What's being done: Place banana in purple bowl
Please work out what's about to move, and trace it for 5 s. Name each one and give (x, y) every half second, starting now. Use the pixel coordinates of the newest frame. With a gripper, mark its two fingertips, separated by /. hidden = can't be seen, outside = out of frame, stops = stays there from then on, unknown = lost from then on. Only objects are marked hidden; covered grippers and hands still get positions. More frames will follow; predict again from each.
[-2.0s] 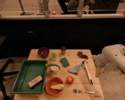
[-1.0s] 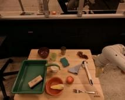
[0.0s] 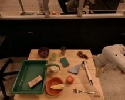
robot's right gripper: (95, 75)/(91, 58) (95, 75)/(91, 58) (94, 79)/(90, 60) (90, 84)/(86, 63) (85, 90)/(78, 69) (85, 90)/(78, 69) (84, 92)/(77, 70) (75, 96)/(70, 73) (68, 99)/(63, 75) (65, 99)/(61, 76) (65, 99)/(62, 76)

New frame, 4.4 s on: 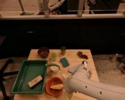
robot's right gripper: (65, 99)/(61, 76) (65, 99)/(61, 76) outside/(60, 78) outside/(57, 78) (57, 98)/(56, 77) (58, 96)/(57, 76) (59, 96)/(57, 76) (59, 96)/(57, 76) (59, 94)/(57, 78) (58, 89)/(57, 83) (57, 87)/(57, 86)

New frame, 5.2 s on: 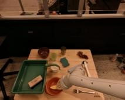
yellow banana: (57, 87) (54, 84) (49, 80) (44, 73) (45, 70) (45, 69) (45, 66) (43, 59) (43, 55) (43, 54) (44, 53)
robot's right gripper: (57, 87)/(57, 86) (55, 85)/(55, 84) (50, 81)/(50, 80) (45, 72)/(45, 71) (46, 69)/(46, 68) (46, 69)/(46, 68) (45, 65)/(45, 64) (44, 59)/(44, 58) (44, 55)/(44, 54) (45, 53)/(45, 52) (45, 53)/(44, 52)

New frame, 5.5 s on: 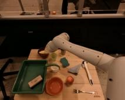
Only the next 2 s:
yellow banana: (44, 52) (44, 49) (44, 49) (45, 49) (46, 49)
robot's right gripper: (45, 52)/(45, 51) (45, 48)/(45, 48) (45, 48)/(45, 48) (44, 48)/(44, 48) (46, 48)/(46, 47)

